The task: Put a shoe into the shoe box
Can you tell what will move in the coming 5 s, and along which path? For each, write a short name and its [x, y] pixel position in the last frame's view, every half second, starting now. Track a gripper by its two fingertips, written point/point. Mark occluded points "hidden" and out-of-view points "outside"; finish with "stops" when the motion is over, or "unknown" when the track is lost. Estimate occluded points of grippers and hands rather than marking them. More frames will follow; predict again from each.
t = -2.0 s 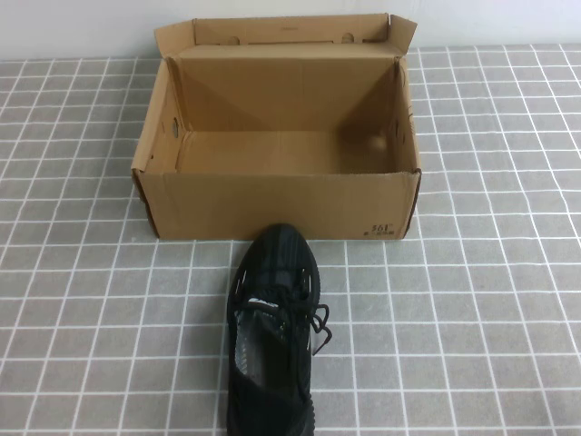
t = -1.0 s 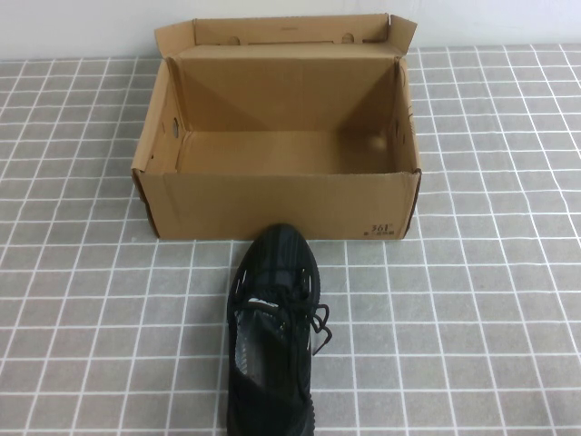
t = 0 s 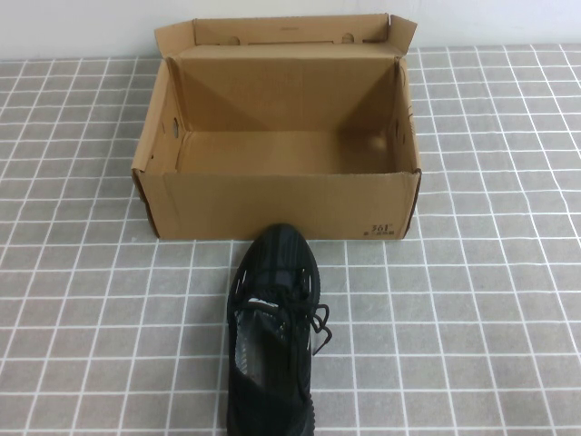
black sneaker: [273, 333] [273, 333] [273, 333] [273, 333] [273, 333] [273, 333] [273, 333] [273, 333] [274, 323] [273, 279] [282, 229]
robot's right gripper: outside outside outside [431, 345]/[431, 345] [282, 346]/[302, 307] [256, 328]/[271, 280] [260, 322]/[274, 277] [260, 314]/[269, 283] [273, 299]/[274, 297] [257, 187]/[258, 185] [280, 118]/[282, 116]

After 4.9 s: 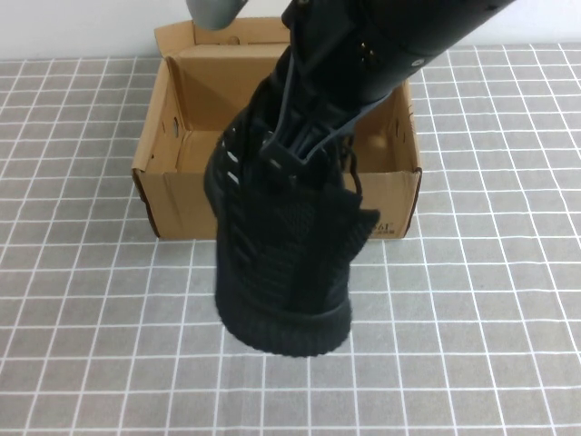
black sneaker: [283, 231] [278, 221] [273, 210] [271, 203] [272, 200] [274, 196] [273, 199] [273, 194] [274, 188] [274, 183] [284, 170]
robot's left gripper: outside outside outside [157, 235]/[157, 235] [215, 166]/[279, 244] [252, 142]/[320, 204] [202, 169]/[272, 227] [210, 167]/[273, 228] [236, 153]/[296, 211] [245, 132]/[300, 191] [249, 156]/[282, 195]
robot's right gripper: [278, 117]/[280, 115] [279, 126]/[281, 125] [283, 116]/[284, 115] [292, 110]/[294, 109] [293, 110]/[295, 109] [293, 110]/[295, 109] [293, 110]/[295, 109] [293, 109]/[294, 108] [293, 108]/[295, 107] [293, 107]/[295, 106] [292, 113]/[294, 112]

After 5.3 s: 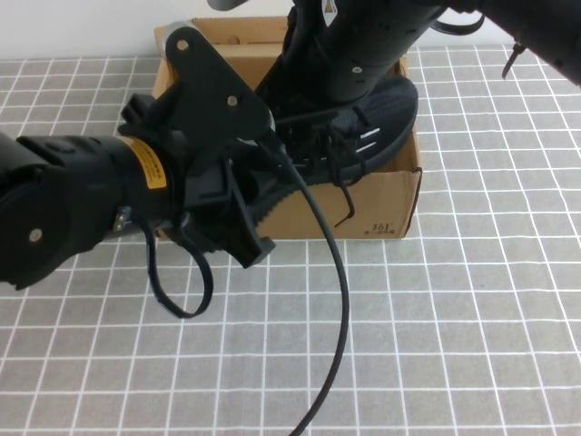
black sneaker: [290, 160] [278, 168] [245, 199] [234, 186] [210, 128] [202, 83] [218, 58] [235, 32] [249, 31] [261, 37] [271, 47]
robot's left gripper: [255, 166]/[267, 182] [252, 170]/[256, 176] [247, 186]/[248, 188] [234, 165]/[235, 166] [221, 79]/[222, 81] [229, 50]/[230, 51] [227, 2]/[228, 3] outside outside outside [308, 2]/[309, 3]
robot's right gripper: [292, 113]/[294, 112] [285, 116]/[296, 110] [333, 34]/[366, 12] outside outside [498, 26]/[498, 26] [536, 142]/[536, 142] [532, 173]/[532, 173] [532, 170]/[532, 170] [535, 162]/[535, 162] [527, 170]/[527, 170]

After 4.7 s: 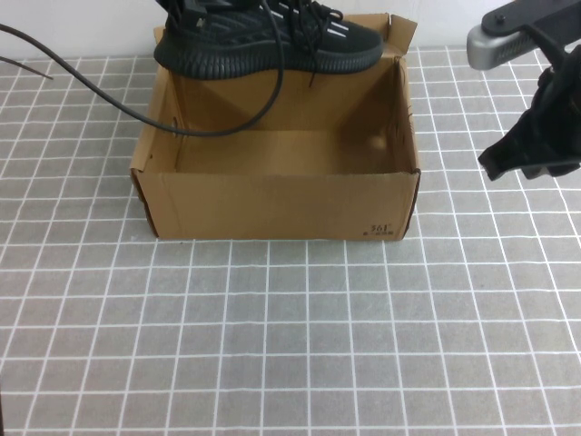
black sneaker: [267, 40] [273, 52] [280, 64] [281, 94] [280, 122] [269, 120] [275, 115] [276, 130] [271, 145] stops
robot's left gripper: outside [316, 12]/[317, 13] [289, 21]/[290, 22] [294, 59]/[295, 60] [289, 90]/[289, 91] [281, 80]/[281, 81] [282, 87]/[282, 88] [274, 99]/[275, 106] [249, 50]/[269, 68] [244, 66]/[282, 73] [242, 105]/[280, 111]
robot's right gripper: [528, 170]/[528, 170] [543, 163]/[543, 163] outside outside outside [577, 145]/[578, 145] [576, 146]/[576, 146] [571, 147]/[571, 147] [563, 149]/[563, 149] [557, 145]/[557, 145] [556, 140]/[556, 140]

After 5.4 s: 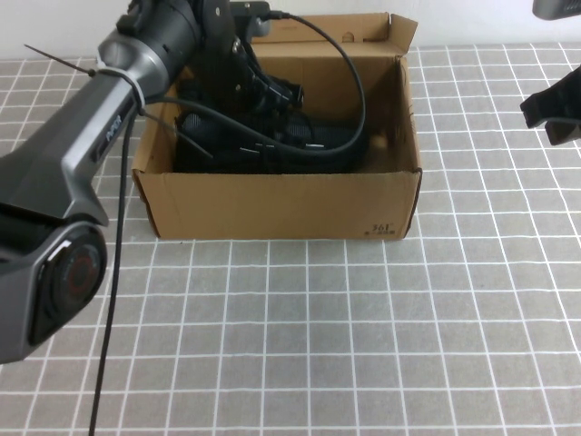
black sneaker: [271, 144] [271, 144] [271, 144] [271, 144] [280, 141] [292, 135] [299, 131] [303, 132] [306, 133] stops
brown cardboard shoe box: [279, 130] [279, 130] [279, 130] [279, 130] [284, 131] [290, 131] [295, 129] [298, 129] stops
robot's left gripper: [255, 121]/[292, 125] [262, 112]/[297, 115] [267, 126]/[300, 128] [286, 120]/[292, 120] [302, 116]/[304, 117] [306, 108]/[307, 109] [327, 97]/[328, 97] [330, 98]/[331, 98] [319, 108]/[339, 114] [311, 34]/[346, 46] outside
robot's right gripper: [555, 138]/[555, 138] [554, 136]/[554, 136] [553, 135]/[553, 135] [553, 134]/[553, 134] [553, 134]/[553, 134] [547, 145]/[547, 145] [544, 143]/[544, 143] [544, 143]/[544, 143] [543, 143]/[543, 143] [537, 148]/[537, 148] outside

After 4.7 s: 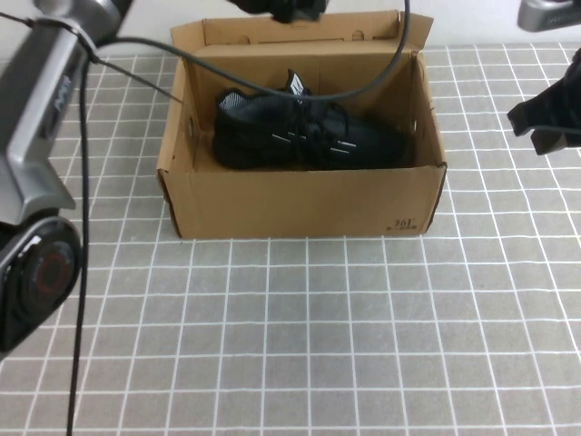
robot's left gripper: [320, 4]/[329, 7] outside outside outside outside [68, 404]/[69, 404] [69, 408]/[69, 409] [70, 409]/[70, 409] [70, 411]/[70, 411] [70, 413]/[70, 413] [65, 409]/[65, 409]
robot's right gripper: [540, 147]/[540, 147] outside outside outside outside outside outside outside outside outside outside

